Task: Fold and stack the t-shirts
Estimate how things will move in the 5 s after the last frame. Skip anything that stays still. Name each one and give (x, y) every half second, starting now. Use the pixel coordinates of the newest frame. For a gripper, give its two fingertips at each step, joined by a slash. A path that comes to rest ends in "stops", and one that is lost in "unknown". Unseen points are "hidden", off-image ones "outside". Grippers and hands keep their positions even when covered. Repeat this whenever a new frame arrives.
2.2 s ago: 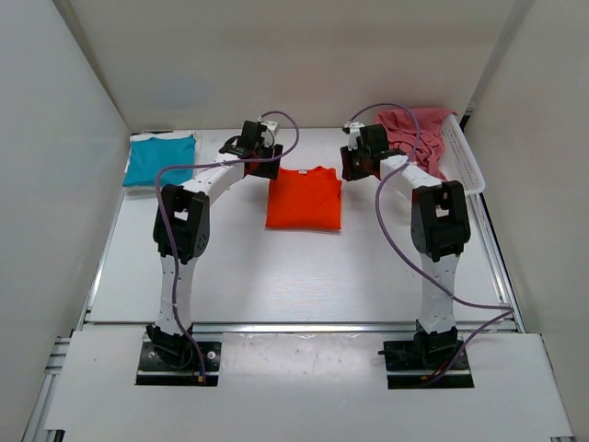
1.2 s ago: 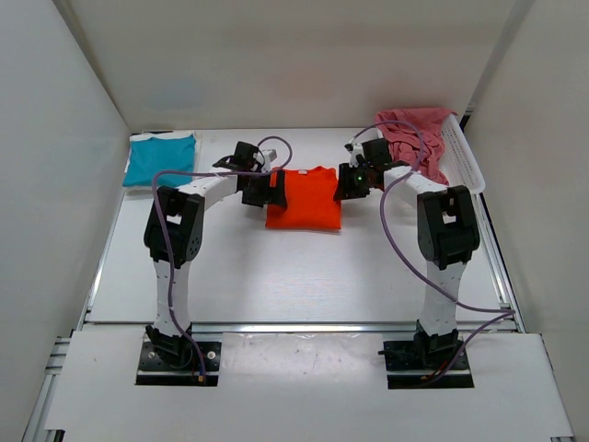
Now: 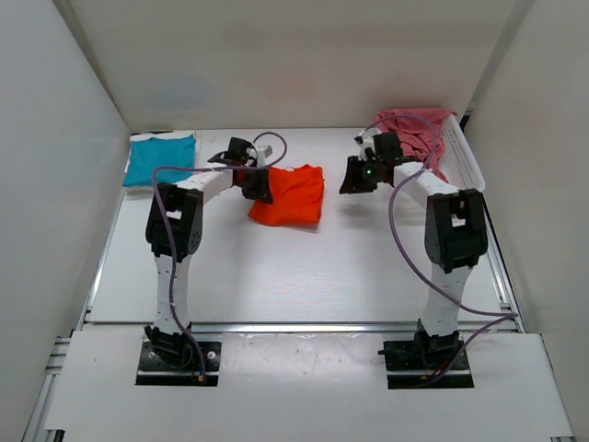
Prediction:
folded orange t-shirt: (289, 197) (235, 164) (192, 162) (173, 163) (168, 164) (164, 166) (161, 167) (158, 168) stops
robot's left gripper: (271, 201)/(271, 201) (218, 155)/(219, 155) (168, 148)/(169, 148) (149, 162)/(149, 162) (137, 164)/(137, 164) (116, 166)/(140, 172) (96, 161)/(123, 167) (103, 173)/(130, 179) (163, 161)/(192, 171) (234, 209)/(252, 227) (234, 220)/(251, 242)
robot's right gripper: (340, 191)/(347, 191) (337, 177)/(344, 175) (329, 181)/(337, 178) (327, 183)/(335, 180) (323, 187)/(331, 184) (320, 188)/(327, 184) (316, 190)/(323, 186) (311, 189)/(318, 184) (310, 188)/(317, 182) (383, 129)/(398, 125) (437, 115)/(452, 115)

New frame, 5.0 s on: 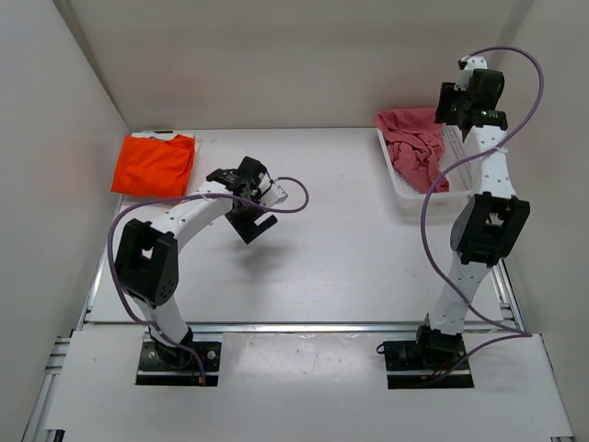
dusty pink t-shirt: (416, 144) (416, 144) (416, 144) (416, 144) (416, 145) (421, 128) (349, 70) (308, 150) (302, 197) stops
robot's left gripper: (234, 220)/(250, 241) (232, 222)/(249, 242) (232, 221)/(249, 241) (232, 219)/(248, 239) (230, 218)/(245, 239) (225, 215)/(242, 236) (192, 186)/(215, 202) (175, 174)/(201, 188) (221, 190)/(242, 210) (257, 208)/(271, 231) (255, 216)/(255, 216)
robot's right gripper: (436, 113)/(451, 113) (418, 142)/(436, 143) (423, 172)/(428, 172) (427, 162)/(450, 162) (423, 164)/(430, 164) (432, 128)/(434, 128) outside (314, 86)/(340, 77) (316, 113)/(337, 106) (336, 112)/(357, 101) (337, 117)/(355, 107)

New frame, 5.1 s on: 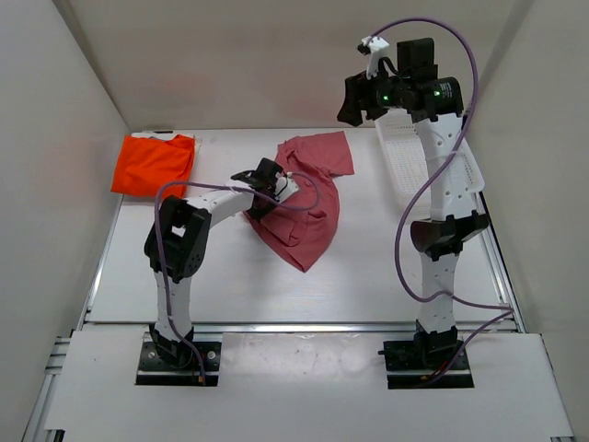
dusty pink t-shirt: (300, 196) (279, 188) (278, 191) (278, 191) (271, 201) (259, 217) (255, 221) (255, 221) (254, 220) (252, 216) (262, 218)
robot's left gripper: (254, 215)/(254, 215) (183, 123)/(198, 125) (264, 186)/(278, 203) (283, 240)/(290, 262) (265, 259)/(265, 259) (193, 279)/(193, 279) (182, 274)/(182, 274) (186, 271)/(186, 271) (181, 269)/(181, 269) (179, 251)/(179, 251) (149, 75)/(149, 75)
robot's right gripper: (338, 117)/(356, 107) (333, 136)/(348, 119) (342, 130)/(358, 117) (348, 126)/(366, 117) (358, 126)/(376, 119) (329, 155)/(344, 147) (349, 231)/(363, 222) (340, 224)/(358, 213) (338, 218)/(352, 210) (340, 214)/(340, 214) (398, 44)/(398, 44)

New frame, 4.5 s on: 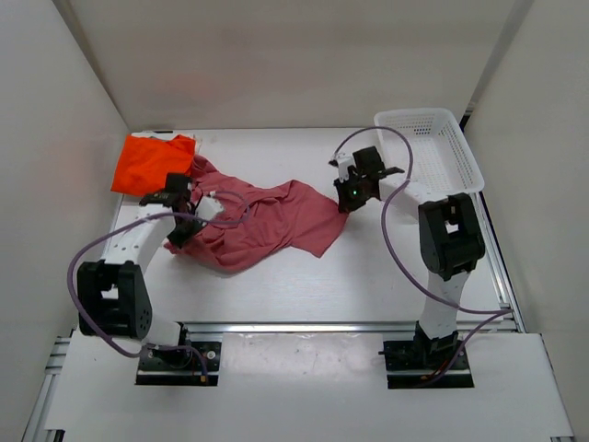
dusty pink t-shirt: (252, 216) (262, 218) (272, 220) (277, 221) (275, 220) (272, 220) (272, 220) (273, 219) (272, 218) (269, 213) (270, 213)
robot's left gripper: (179, 242)/(179, 242) (153, 79)/(153, 79) (187, 234)/(187, 234) (174, 269)/(174, 269) (167, 264)/(167, 264) (148, 237)/(164, 241) (159, 232)/(172, 239) (170, 237)/(179, 243) (179, 245)/(179, 245) (160, 221)/(160, 221) (166, 231)/(166, 231)
robot's right gripper: (340, 208)/(340, 208) (397, 50)/(397, 50) (365, 217)/(365, 217) (366, 242)/(366, 242) (366, 237)/(366, 237) (361, 223)/(361, 223) (360, 220)/(360, 220) (359, 220)/(359, 220) (359, 220)/(359, 220) (363, 207)/(363, 207) (358, 203)/(361, 201)

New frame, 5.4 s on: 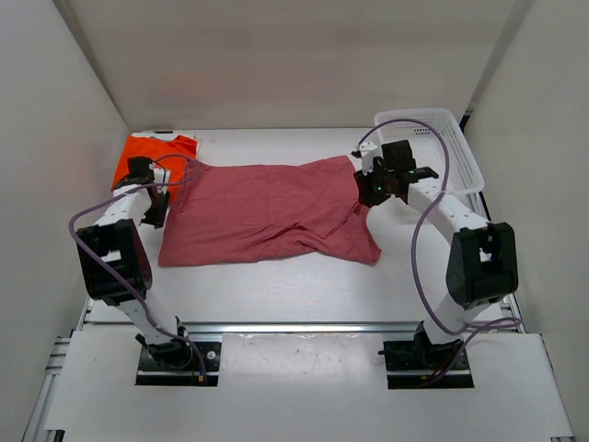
dusty pink t-shirt: (271, 213) (271, 213) (271, 213) (272, 220) (273, 230) (274, 237) stops
robot's left gripper: (143, 223)/(157, 226) (154, 260)/(169, 263) (168, 259)/(168, 259) (163, 266)/(163, 266) (162, 280)/(162, 280) (143, 235)/(159, 244) (318, 219)/(320, 232) (335, 256)/(336, 269) (336, 262)/(337, 278) (335, 260)/(336, 265) (326, 237)/(326, 237)
robot's right gripper: (360, 201)/(364, 198) (362, 257)/(371, 252) (371, 259)/(371, 259) (379, 269)/(379, 269) (387, 293)/(390, 291) (392, 251)/(392, 251) (363, 270)/(363, 270) (366, 276)/(366, 276) stops

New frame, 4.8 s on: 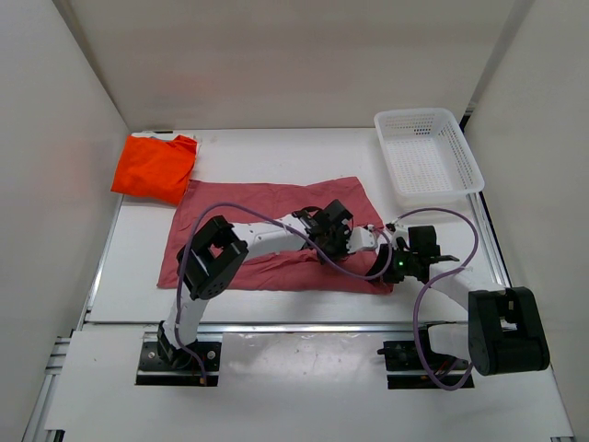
dusty pink t-shirt: (274, 237) (274, 237) (274, 237) (274, 238) (274, 238) (274, 237) (276, 244) (278, 250) stops
robot's left gripper: (335, 258)/(335, 258) (314, 225)/(317, 231) (263, 201)/(278, 217) (144, 257)/(167, 266) (146, 273)/(166, 284) (158, 281)/(158, 281) (157, 295)/(157, 295) (139, 299)/(156, 313) (143, 219)/(161, 227) (185, 191)/(202, 196) (181, 213)/(199, 216)
robot's right gripper: (365, 277)/(365, 277) (365, 278)/(365, 278) (360, 264)/(383, 259) (375, 280)/(399, 280) (381, 288)/(388, 288) (388, 278)/(388, 278) (391, 280)/(391, 280) (396, 306)/(411, 303) (366, 206)/(382, 199) (348, 164)/(362, 162) (340, 185)/(356, 184)

